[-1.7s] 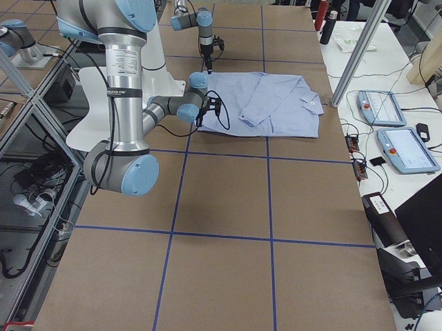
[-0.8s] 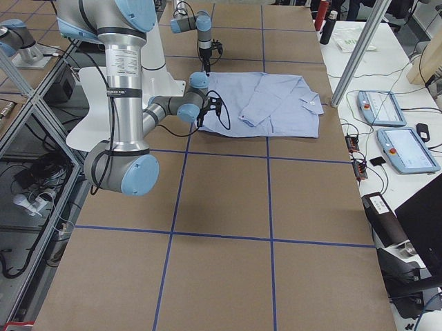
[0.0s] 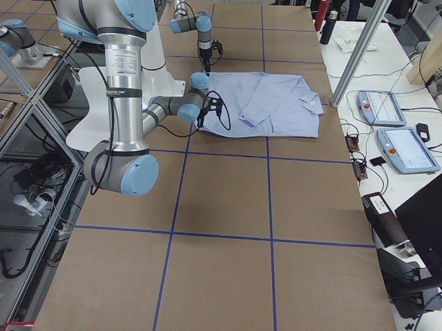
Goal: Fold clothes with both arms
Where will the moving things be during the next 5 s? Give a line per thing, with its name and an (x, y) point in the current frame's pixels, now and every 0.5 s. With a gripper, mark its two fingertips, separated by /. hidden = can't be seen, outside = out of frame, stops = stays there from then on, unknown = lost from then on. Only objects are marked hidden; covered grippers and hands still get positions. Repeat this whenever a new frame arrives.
robot's left gripper: (207, 72)/(208, 76) (207, 72)/(208, 76) (207, 72)/(208, 76) (207, 72)/(208, 75) (207, 72)/(208, 75) (206, 73)/(206, 73) (205, 69)/(205, 69) (202, 64)/(202, 64) (201, 63)/(202, 63) (217, 59)/(217, 59) (229, 61)/(229, 61)
robot's right gripper: (201, 126)/(201, 126) (201, 126)/(201, 127) (201, 126)/(201, 127) (201, 127)/(201, 127) (201, 127)/(201, 127) (201, 126)/(201, 127) (201, 123)/(201, 124) (196, 119)/(196, 119) (199, 114)/(199, 114) (220, 109)/(220, 109) (233, 112)/(233, 112)

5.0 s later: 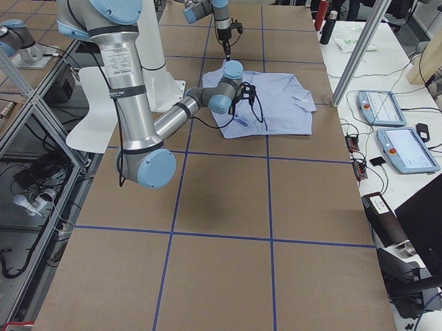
light blue shirt: (258, 103) (265, 102) (270, 102) (273, 101) (275, 101) stops
robot's left gripper: (229, 61)/(229, 61) (235, 55)/(235, 56) (247, 51)/(247, 51) (259, 50)/(259, 50) (268, 53)/(268, 53) (276, 57)/(276, 57) (278, 60)/(279, 60) (279, 61)/(279, 61) stops
robot's right gripper: (232, 111)/(232, 112) (242, 117)/(242, 117) (252, 112)/(252, 112) (267, 106)/(267, 107) (284, 105)/(284, 105) (293, 111)/(293, 112) (297, 114)/(297, 114) (301, 120)/(301, 120) (301, 119)/(301, 119) (304, 116)/(304, 117) (306, 117)/(306, 117)

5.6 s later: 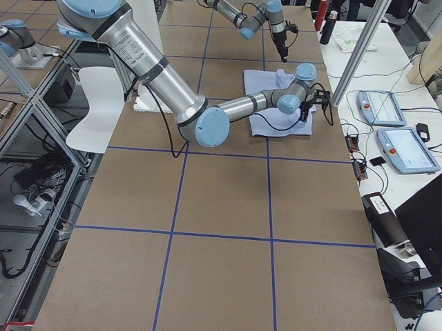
light blue shirt: (278, 103) (278, 103) (278, 103) (278, 103) (278, 103) (278, 103) (277, 105) (270, 113) (256, 120) (239, 124) (222, 129)
robot's left gripper: (283, 61)/(285, 63) (286, 53)/(291, 58) (285, 51)/(290, 55) (284, 48)/(289, 52) (283, 47)/(289, 51) (283, 47)/(289, 50) (283, 46)/(289, 50) (282, 45)/(288, 48) (281, 44)/(287, 47) (280, 42)/(285, 46) (279, 42)/(284, 45)
robot's right gripper: (305, 119)/(304, 121) (305, 112)/(302, 126) (287, 116)/(284, 131) (268, 121)/(264, 136) (259, 127)/(256, 140) (258, 131)/(256, 138) (254, 134)/(254, 134) (239, 139)/(239, 139) (214, 138)/(214, 138) (189, 132)/(189, 132) (171, 134)/(171, 134)

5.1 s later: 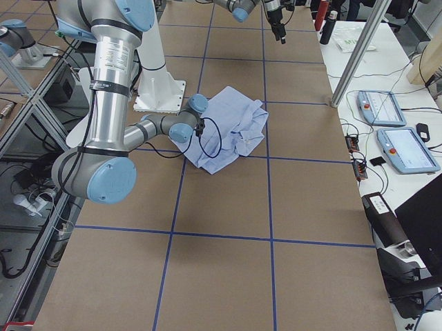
robot's left gripper: (278, 41)/(283, 44) (273, 47)/(277, 50) (250, 63)/(254, 66) (234, 76)/(239, 80) (230, 83)/(234, 88) (227, 84)/(231, 90) (226, 86)/(230, 91) (225, 87)/(229, 92) (226, 89)/(228, 92) (226, 90)/(227, 91) (234, 87)/(234, 87)
robot's right gripper: (169, 135)/(169, 135) (173, 129)/(172, 134) (209, 106)/(206, 122) (227, 97)/(224, 115) (230, 95)/(227, 113) stops

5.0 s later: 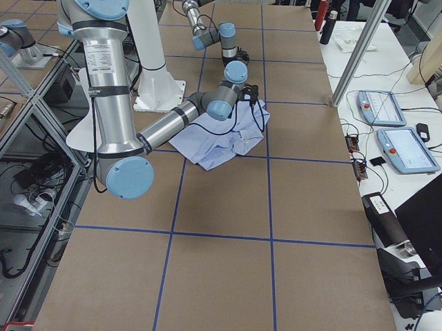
light blue shirt: (220, 126) (231, 120) (242, 113) (252, 106) stops
robot's left gripper: (233, 87)/(233, 87) (252, 76)/(253, 77) (272, 77)/(273, 77) (291, 79)/(291, 79) (296, 82)/(296, 82) (294, 73)/(299, 76) (276, 50)/(279, 53) (265, 40)/(267, 42) stops
robot's right gripper: (232, 97)/(229, 115) (233, 97)/(230, 115) (235, 98)/(232, 116) (236, 98)/(233, 116) (237, 99)/(234, 116) (239, 97)/(237, 114) (249, 90)/(249, 106) (256, 86)/(258, 99) (257, 90)/(260, 100) (249, 99)/(251, 104) (248, 103)/(250, 106)

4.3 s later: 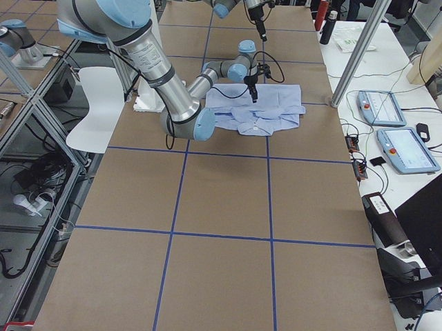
robot's right gripper: (251, 95)/(254, 103) (248, 102)/(250, 106) (248, 103)/(250, 106) (247, 102)/(249, 105) (247, 103)/(249, 106) (247, 104)/(248, 107) (247, 105)/(248, 106) (249, 104)/(249, 105) (250, 103)/(250, 103) (254, 111)/(254, 111) (253, 117)/(254, 118)

